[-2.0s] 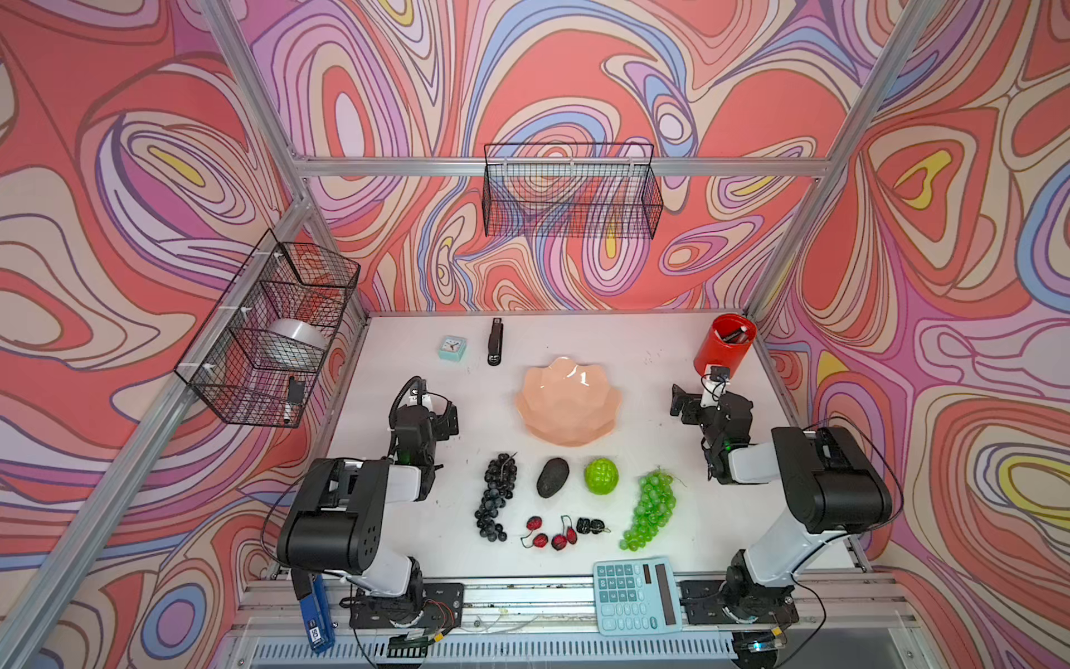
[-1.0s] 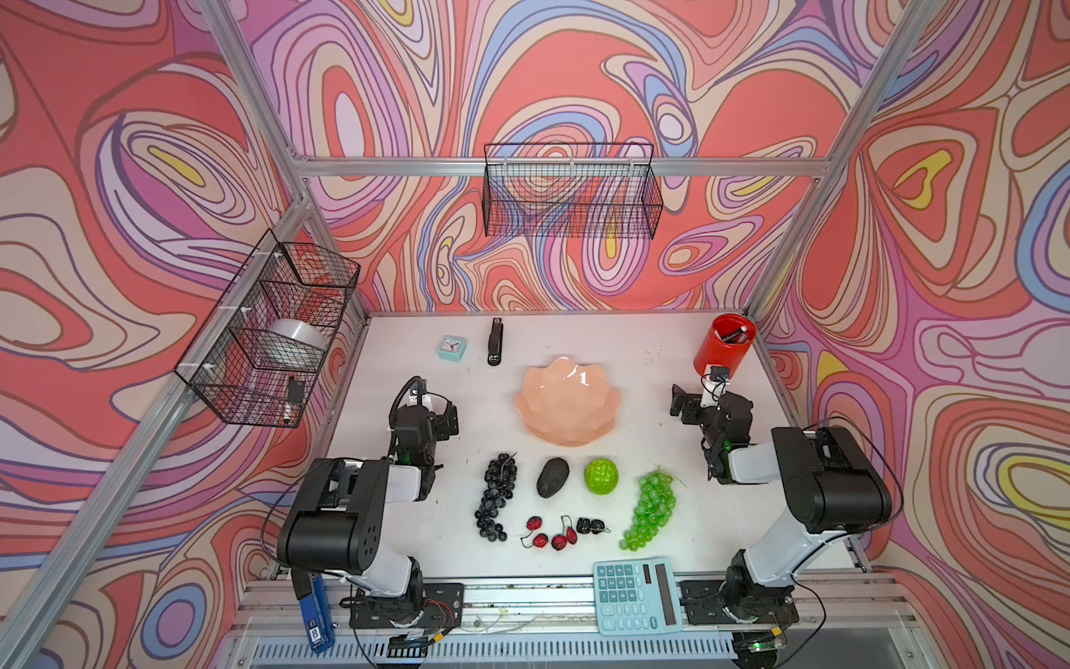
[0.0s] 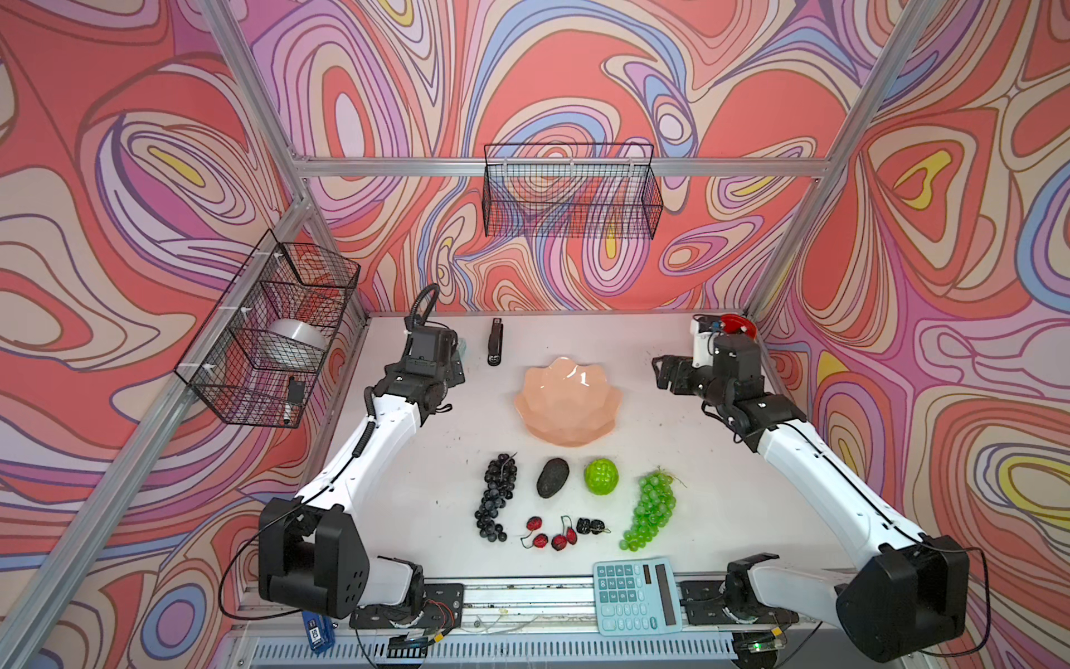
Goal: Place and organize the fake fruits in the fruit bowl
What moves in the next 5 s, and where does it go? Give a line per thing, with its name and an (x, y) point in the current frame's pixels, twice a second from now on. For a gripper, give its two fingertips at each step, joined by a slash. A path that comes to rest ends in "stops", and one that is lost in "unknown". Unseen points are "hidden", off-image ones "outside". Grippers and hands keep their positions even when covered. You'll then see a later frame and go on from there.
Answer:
round green fruit: (600, 475) (600, 475) (600, 475) (602, 476) (604, 454) (592, 393) (580, 396) stops
robot's left gripper: (402, 372)/(446, 362) (430, 401)/(473, 392) (430, 405)/(473, 396) (429, 403)/(472, 394) (431, 399)/(474, 390) (440, 394)/(480, 385) (448, 408)/(489, 399) (453, 405)/(495, 396) (470, 420)/(510, 413) (531, 473)/(565, 485) (538, 469)/(567, 483)
robot's right gripper: (653, 361)/(689, 363) (585, 462)/(622, 452) (584, 476)/(620, 466) (586, 480)/(613, 473) (599, 469)/(628, 462) (575, 394)/(603, 386) (564, 398)/(589, 389) (561, 399)/(587, 388) (560, 386)/(592, 372) (588, 386)/(624, 373) (610, 402)/(650, 392)

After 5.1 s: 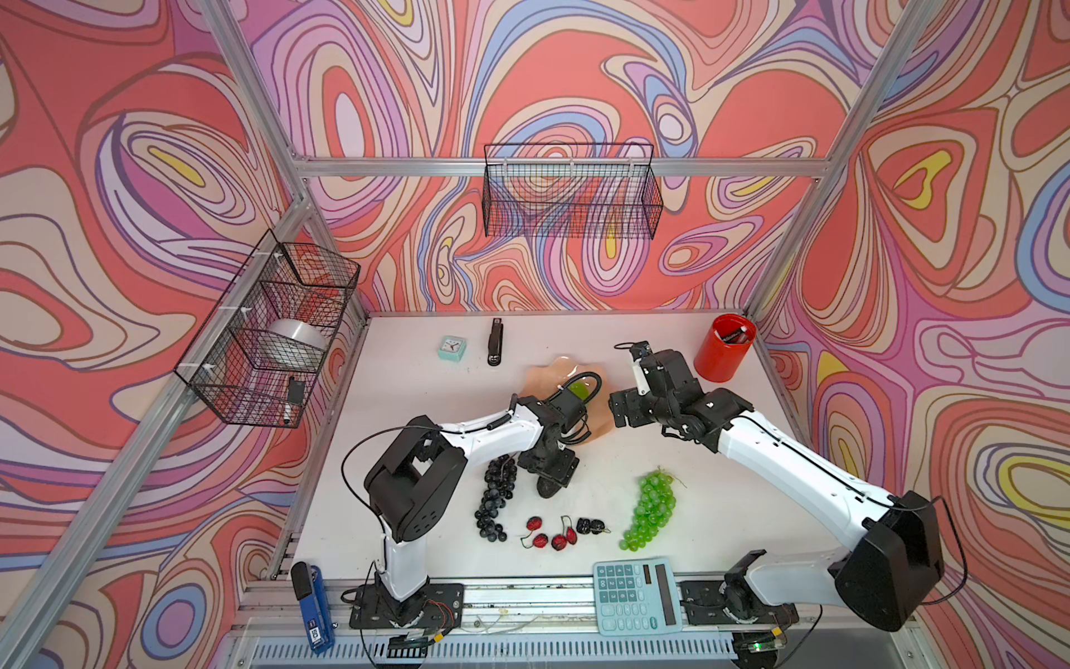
dark avocado: (552, 477) (548, 478) (548, 442) (547, 406) (548, 393) (551, 397) stops
robot's left gripper: (539, 469)/(566, 481) (541, 470)/(560, 478) (533, 449)/(554, 456) (542, 393)/(560, 397) (544, 385)/(561, 389) (543, 392)/(563, 396) (541, 385)/(566, 391) (520, 380)/(549, 386) (512, 395)/(542, 400) stops
robot's right gripper: (610, 403)/(650, 393) (610, 406)/(650, 397) (604, 403)/(642, 394) (596, 400)/(633, 390) (604, 401)/(641, 391) (610, 408)/(647, 398) (612, 413)/(648, 405) (641, 437)/(674, 439) (651, 470)/(676, 481) (650, 470)/(680, 485) (642, 459)/(672, 475)

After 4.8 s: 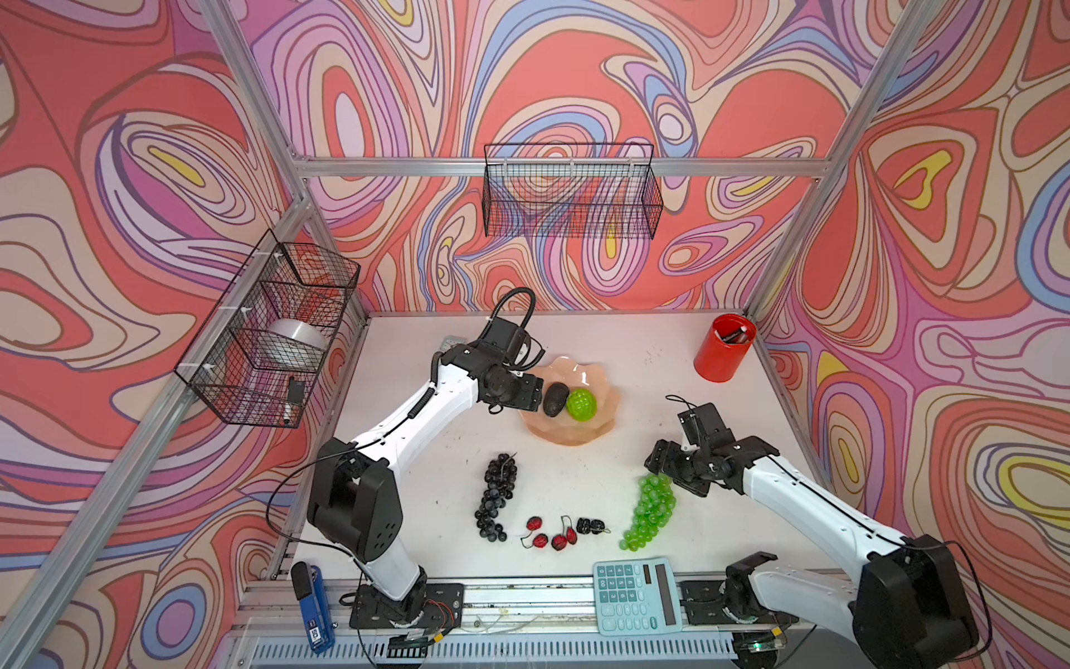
green grape bunch: (650, 510) (650, 510) (650, 510) (650, 510) (649, 498) (642, 447) (635, 395) (604, 386) (573, 389) (571, 403) (570, 416)
robot's left gripper: (511, 395)/(540, 400) (510, 396)/(539, 401) (508, 396)/(538, 400) (506, 395)/(536, 400) (504, 392)/(534, 397) (498, 391)/(529, 395) (490, 396)/(522, 399) (483, 398)/(515, 401) stops
robot's right gripper: (647, 464)/(677, 480) (640, 454)/(668, 468) (646, 457)/(660, 464) (652, 462)/(654, 463) (657, 454)/(658, 455) (662, 410)/(663, 410) (640, 360)/(640, 361) (589, 352)/(589, 352) (563, 355)/(563, 355) (554, 378)/(555, 378) (564, 393)/(565, 393)

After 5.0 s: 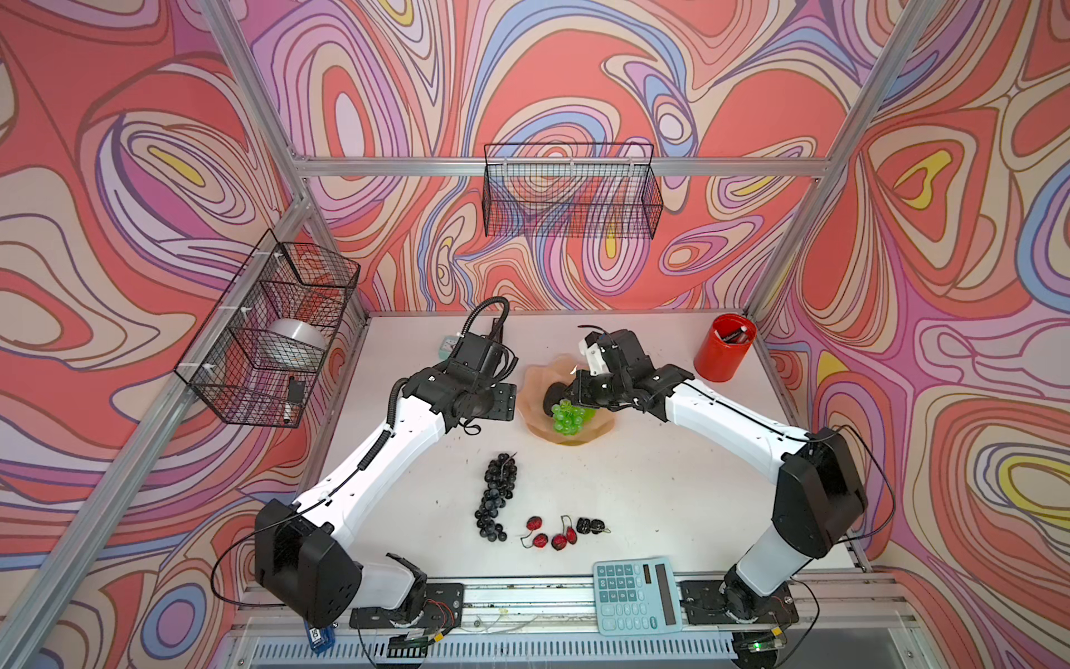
robot's left gripper: (478, 399)/(511, 402) (478, 399)/(511, 402) (478, 400)/(511, 404) (479, 403)/(511, 406) (486, 409)/(518, 412) (494, 439)/(521, 440) (498, 459)/(516, 461) (500, 464)/(517, 465) (506, 465)/(512, 465) (508, 463)/(508, 463) (501, 457)/(501, 457)
robot's right gripper: (564, 393)/(565, 393) (585, 392)/(586, 392) (597, 388)/(598, 388) (596, 393)/(596, 393) (590, 383)/(598, 384) (592, 364)/(609, 364) (590, 375)/(607, 375) stops

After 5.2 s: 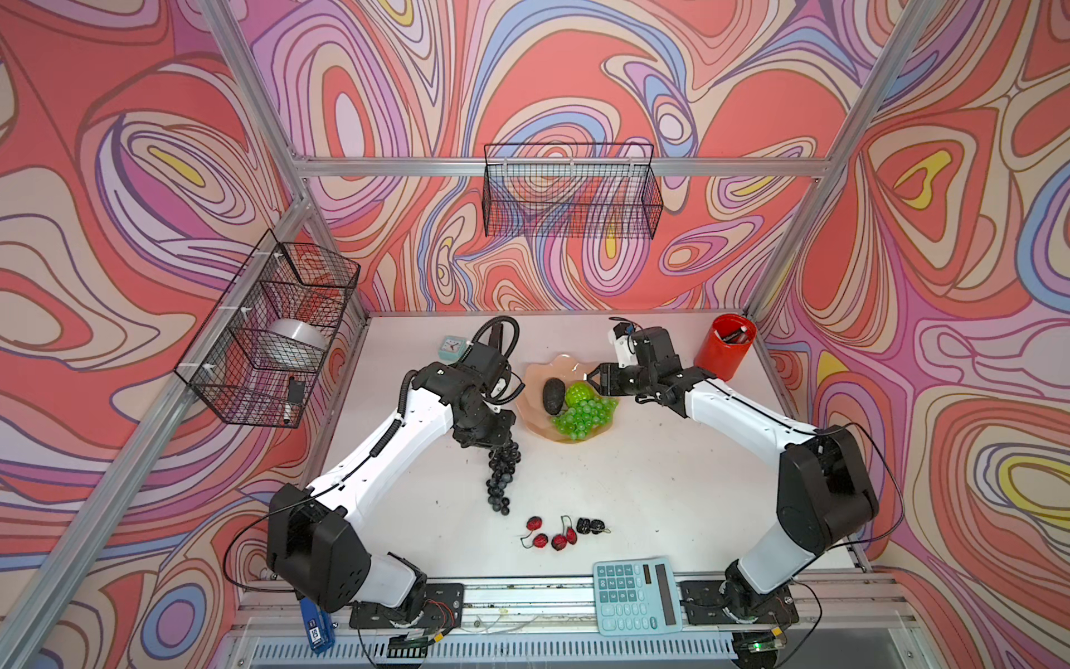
black grape bunch: (502, 472) (524, 406) (546, 387) (552, 388) (554, 395) (548, 398) (543, 400) stops
robot's left gripper: (502, 443)/(502, 443) (521, 376)/(521, 376) (547, 355)/(547, 355) (560, 378)/(560, 378) (562, 380)/(562, 380) (546, 378)/(546, 378) (536, 378)/(536, 378) (526, 373)/(527, 373) (528, 363)/(528, 363) (529, 367)/(529, 367) (549, 372)/(549, 372)
robot's right gripper: (587, 378)/(604, 378) (588, 371)/(605, 371) (592, 367)/(610, 367) (594, 372)/(611, 372) (594, 376)/(612, 376) (594, 377)/(611, 377) (593, 380)/(610, 379) (585, 380)/(600, 379) (550, 398)/(563, 396) (552, 393)/(564, 390) (582, 375)/(594, 374)

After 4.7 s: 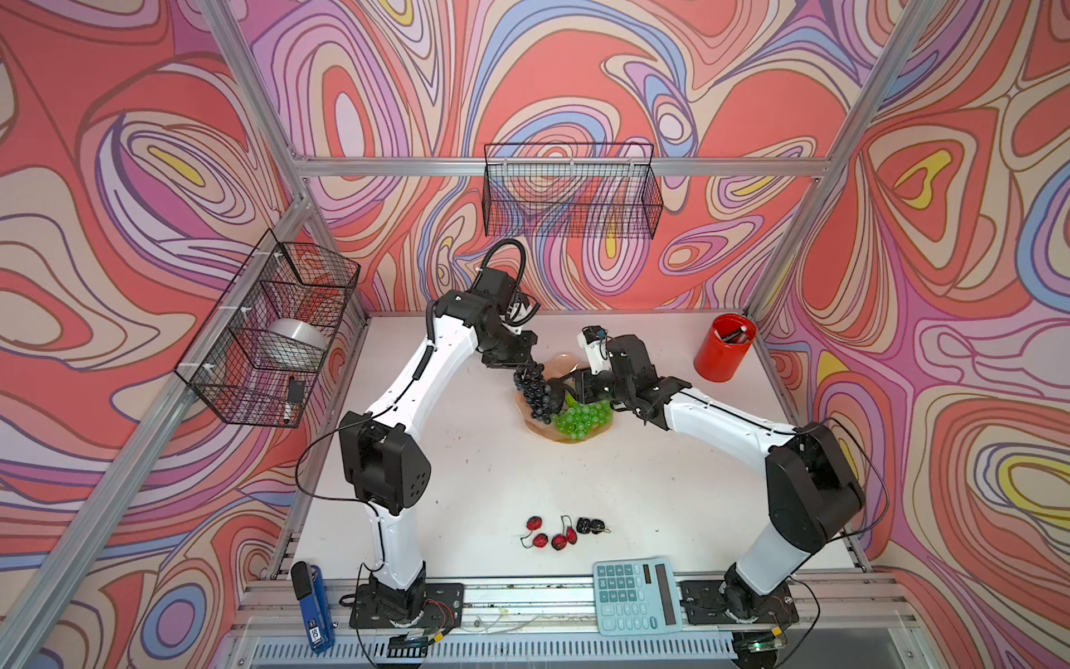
black grape bunch: (533, 391) (539, 397) (546, 403) (552, 408) (545, 403) stops
robot's left gripper: (533, 365)/(533, 365) (558, 379)/(558, 379) (555, 389)/(555, 389) (545, 385)/(545, 385) (535, 382)/(535, 382) (536, 379)/(536, 379) (545, 374)/(545, 374) (557, 372)/(557, 372) (548, 368)/(562, 367) (520, 369)/(528, 368) (519, 375)/(525, 374)
robot's right gripper: (561, 380)/(573, 378) (582, 377)/(594, 376) (584, 387)/(597, 386) (585, 387)/(597, 386) (585, 388)/(598, 387) (564, 392)/(575, 390) (562, 395)/(573, 393) (562, 396)/(574, 393) (564, 397)/(575, 394) (568, 392)/(579, 390) (572, 402)/(583, 400)

